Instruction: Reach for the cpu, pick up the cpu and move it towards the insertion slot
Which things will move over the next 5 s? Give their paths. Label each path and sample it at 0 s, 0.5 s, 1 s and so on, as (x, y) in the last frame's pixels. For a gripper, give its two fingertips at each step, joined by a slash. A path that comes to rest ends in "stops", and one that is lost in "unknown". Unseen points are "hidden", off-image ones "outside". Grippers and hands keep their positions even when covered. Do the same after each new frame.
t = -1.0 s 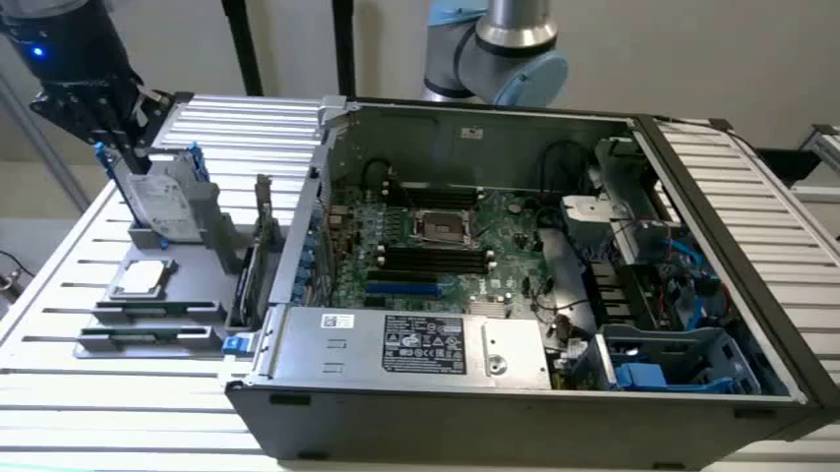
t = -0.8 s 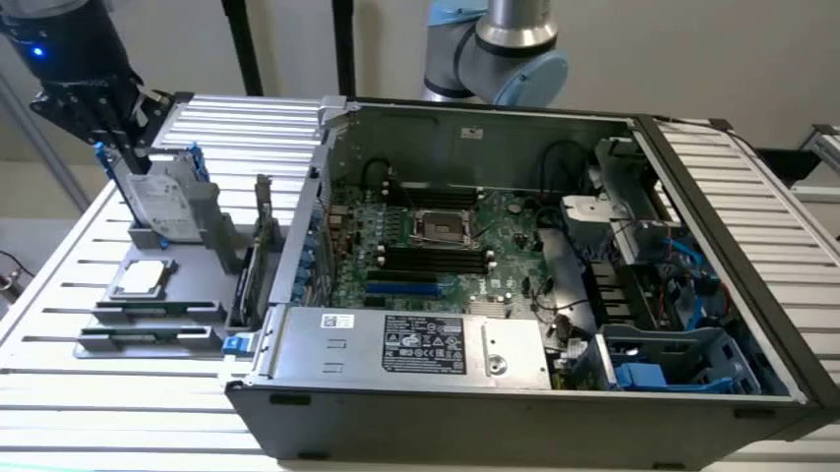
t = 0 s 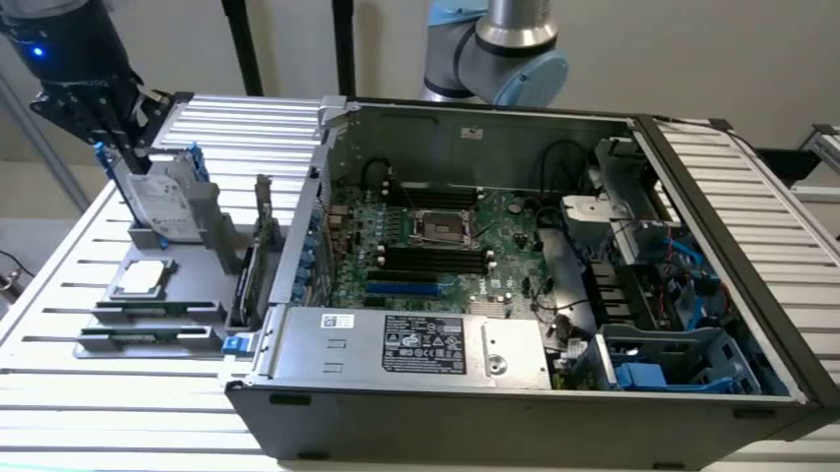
gripper: (144, 169)/(143, 169) (142, 170)/(141, 170) (126, 177)/(125, 177) (109, 184)/(109, 184) (96, 192)/(95, 192) (91, 196)/(90, 196) (91, 196)/(89, 196) (102, 196)/(78, 195) (111, 195)/(67, 194) (116, 194)/(61, 193) (119, 199)/(64, 198)

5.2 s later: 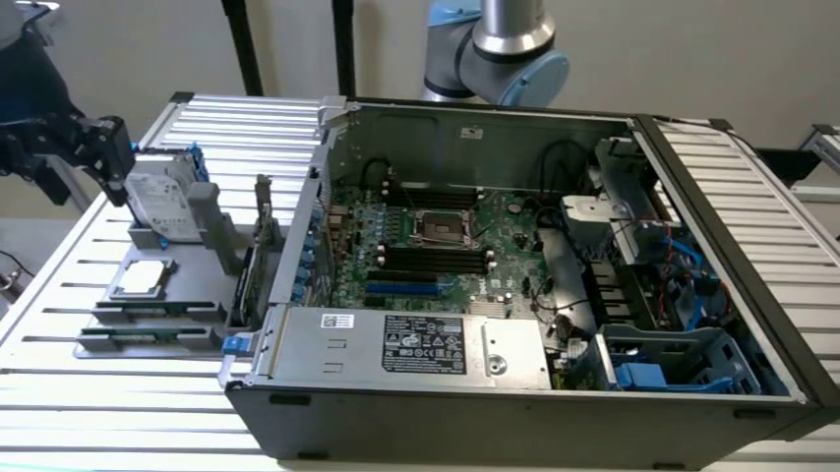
gripper: (121, 202)/(66, 201) (124, 208)/(71, 207) (128, 214)/(75, 213) (132, 219)/(79, 218) (135, 225)/(83, 224) (138, 230)/(87, 230) (141, 235)/(91, 235) (144, 241)/(95, 240) (148, 246)/(99, 245) (150, 250)/(102, 250) (153, 255)/(106, 255)

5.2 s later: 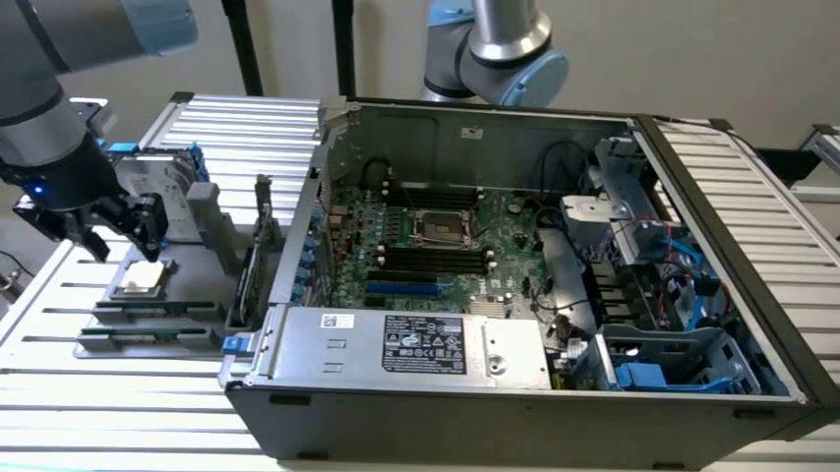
gripper: (154, 257)/(107, 258) (156, 261)/(108, 261) (158, 264)/(105, 265) (158, 268)/(105, 268) (160, 270)/(107, 270) (161, 271)/(109, 271) (163, 272)/(110, 273) stops

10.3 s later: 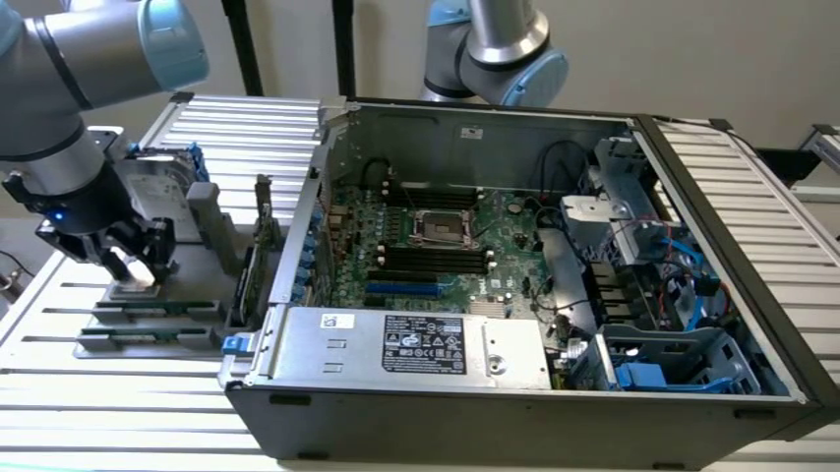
square silver CPU: (140, 275) (134, 265) (127, 255) (120, 242) (113, 230) (110, 218) (122, 207) (134, 196) (146, 185) (162, 176) (185, 171)
gripper: (160, 275)/(124, 274) (156, 268)/(119, 268) (150, 257)/(111, 257) (143, 245)/(103, 245) (137, 233)/(96, 232) (135, 220)/(92, 219) (142, 208)/(97, 207) (155, 196)/(109, 195) (172, 185)/(125, 184) (191, 175)/(143, 174) (212, 167)/(164, 166)

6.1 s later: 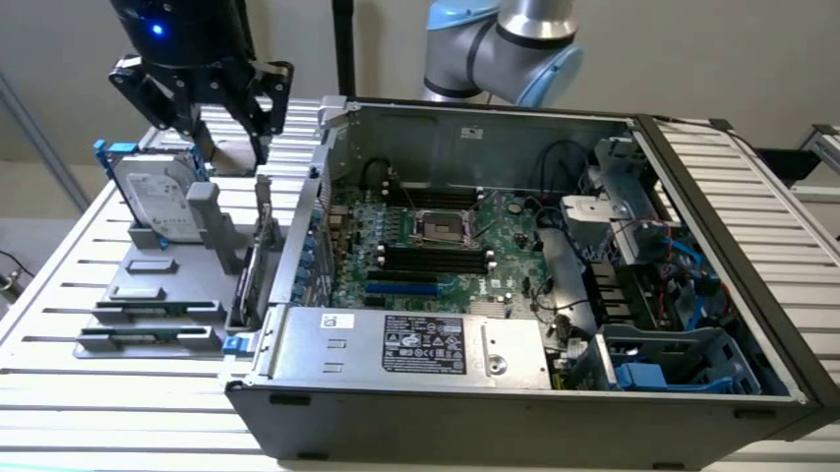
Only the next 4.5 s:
square silver CPU: (234, 159) (258, 157) (282, 158) (306, 159) (329, 159) (352, 160) (375, 161) (393, 160) (411, 159) (421, 159)
gripper: (263, 158)/(217, 157) (287, 158)/(240, 157) (310, 158)/(264, 157) (333, 159)/(287, 158) (355, 160)/(310, 159) (378, 161)/(333, 159) (400, 162)/(355, 160) (418, 161)/(375, 159) (435, 160)/(392, 158) (448, 158)/(407, 156)

